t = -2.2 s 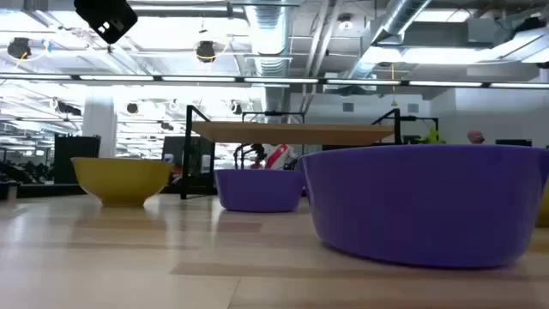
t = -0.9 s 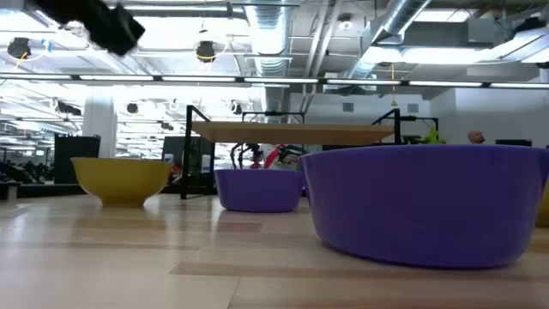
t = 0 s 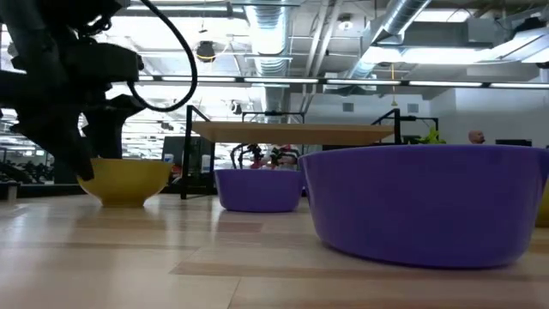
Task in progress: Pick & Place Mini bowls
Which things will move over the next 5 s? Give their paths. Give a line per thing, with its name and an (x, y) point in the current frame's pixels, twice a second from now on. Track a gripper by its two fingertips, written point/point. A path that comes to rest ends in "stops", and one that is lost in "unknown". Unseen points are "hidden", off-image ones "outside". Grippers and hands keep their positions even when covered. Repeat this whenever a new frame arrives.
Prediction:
yellow bowl: (122, 181) (130, 180) (141, 164) (178, 99) (217, 74) (237, 97) (235, 111) stops
robot's left gripper: (118, 170)/(92, 176) (114, 175)/(101, 178) (114, 167)/(113, 168) (157, 92)/(157, 92) (227, 41)/(227, 41) (240, 102)/(240, 102) (240, 108)/(240, 108) (238, 109)/(239, 110) (239, 95)/(240, 96) (230, 32)/(231, 22) outside
robot's right gripper: outside outside outside outside outside outside/(328, 5) (326, 11)/(329, 18) (329, 13)/(332, 21) (335, 10)/(337, 20) (397, 7)/(397, 27) (472, 49)/(484, 64)

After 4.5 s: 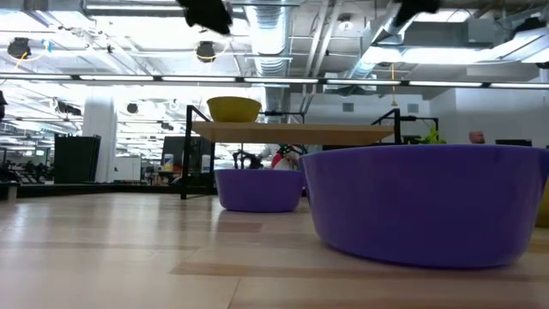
yellow bowl: (544, 191) (544, 191) (544, 191) (534, 181) (522, 169) (471, 119) (371, 35) (320, 40) (296, 32) (286, 14) (278, 9)
robot's left gripper: (230, 32)/(231, 22) outside outside outside outside outside (249, 10)/(235, 13) (265, 24)/(248, 37) (263, 23)/(245, 36) (263, 20)/(245, 30) (251, 14)/(246, 16)
robot's right gripper: (397, 7)/(397, 27) (472, 49)/(484, 64) outside outside outside (481, 123)/(482, 124) (381, 77)/(381, 77) (334, 81)/(334, 81) (313, 72)/(313, 72) (302, 55)/(302, 55) (291, 38)/(293, 44)

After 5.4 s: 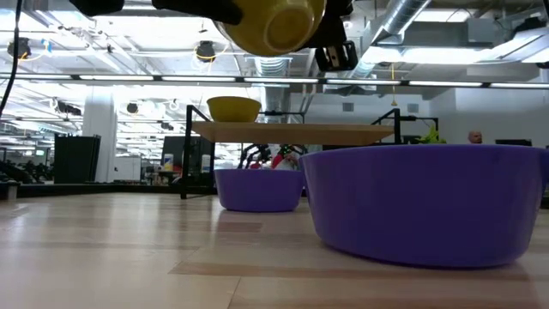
yellow bowl: (269, 8) (250, 29) (232, 36) (227, 40) (226, 45) (230, 59) (234, 72) (235, 85) (236, 97) stops
robot's left gripper: (245, 16)/(243, 17) (229, 40)/(227, 41) (228, 44)/(227, 44) (230, 44)/(230, 45) (230, 52)/(230, 53) (229, 76)/(229, 77) (229, 82)/(228, 82) (227, 90)/(226, 91) (231, 100)/(228, 103) (230, 99)/(227, 102) (234, 90)/(230, 94)
robot's right gripper: (287, 25)/(295, 45) outside/(311, 24) outside outside outside (375, 30)/(375, 30) stops

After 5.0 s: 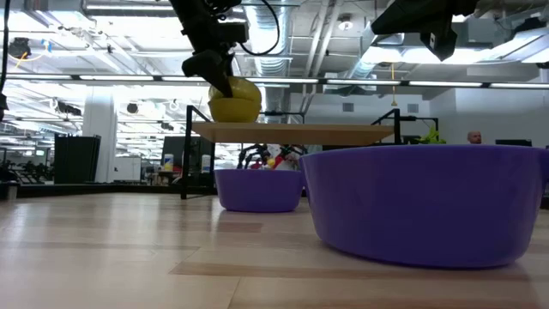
yellow bowl: (235, 95) (236, 96) (236, 97) (236, 98) (236, 98) (236, 98) (236, 98) (236, 98) (236, 98) (236, 98) (236, 106)
robot's left gripper: (234, 90)/(230, 94) (235, 87)/(231, 93) (235, 83)/(231, 88) (238, 79)/(234, 85) (236, 73)/(233, 79) (234, 60)/(233, 64) (242, 50)/(244, 56) (243, 66)/(244, 71) (245, 67)/(246, 72) (247, 55)/(249, 61) (248, 73)/(248, 79)

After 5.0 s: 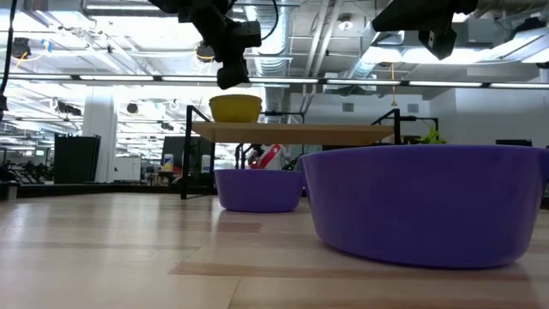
robot's left gripper: (248, 73)/(248, 79) (250, 59)/(251, 65) (221, 39)/(221, 37) (166, 37)/(158, 24) (144, 86)/(129, 66) (130, 85)/(111, 65) stops
robot's right gripper: (374, 28)/(374, 28) (372, 24)/(372, 24) (363, 25)/(363, 25) (335, 12)/(335, 12) (299, 80)/(299, 80) (280, 129)/(280, 129) (272, 142)/(273, 139) (278, 160)/(275, 153) (275, 168)/(271, 159) (263, 164)/(260, 156) (266, 166)/(265, 158)

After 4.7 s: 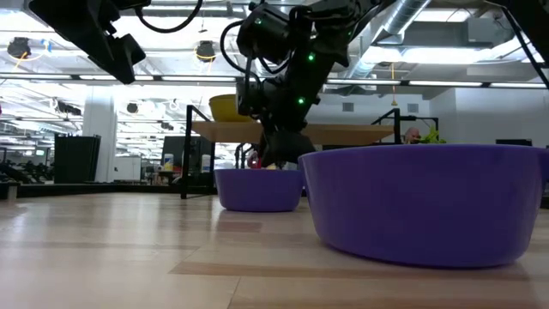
robot's left gripper: (132, 82)/(111, 64) (132, 82)/(112, 64) (139, 80)/(119, 63) (155, 81)/(138, 67) (216, 103)/(208, 96) (250, 68)/(249, 57) (198, 56)/(189, 41) (154, 19)/outside outside stops
robot's right gripper: (263, 164)/(261, 156) (267, 166)/(266, 158) (274, 132)/(274, 121) (294, 57)/(300, 52) (359, 4)/(359, 4) (396, 7)/(396, 7) (391, 19)/(392, 20) (319, 8)/(321, 11) (354, 91)/(355, 91) (355, 127)/(354, 130) (360, 154)/(357, 153)

